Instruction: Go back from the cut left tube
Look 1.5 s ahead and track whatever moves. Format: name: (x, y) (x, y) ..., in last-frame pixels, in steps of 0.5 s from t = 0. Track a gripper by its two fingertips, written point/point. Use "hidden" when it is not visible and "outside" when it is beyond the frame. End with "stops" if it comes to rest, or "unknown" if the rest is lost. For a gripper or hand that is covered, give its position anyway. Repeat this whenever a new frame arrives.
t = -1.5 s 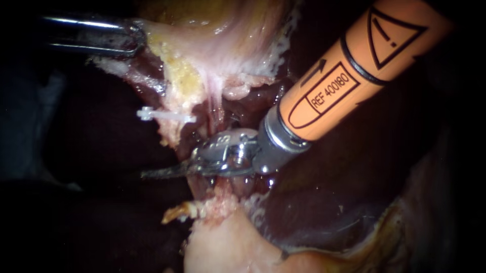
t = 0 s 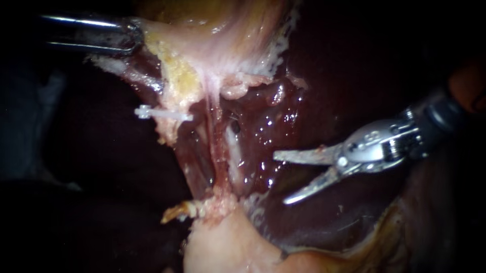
yellowish gallbladder: (208, 43) (209, 43) (215, 44) (220, 46)
left gripper: (141, 26)/(137, 50) (143, 26)/(139, 50) (155, 32)/(150, 55) (168, 40)/(163, 61)
right gripper: (273, 155)/(285, 202) (301, 137)/(307, 183) (303, 134)/(308, 180) (303, 133)/(308, 179)

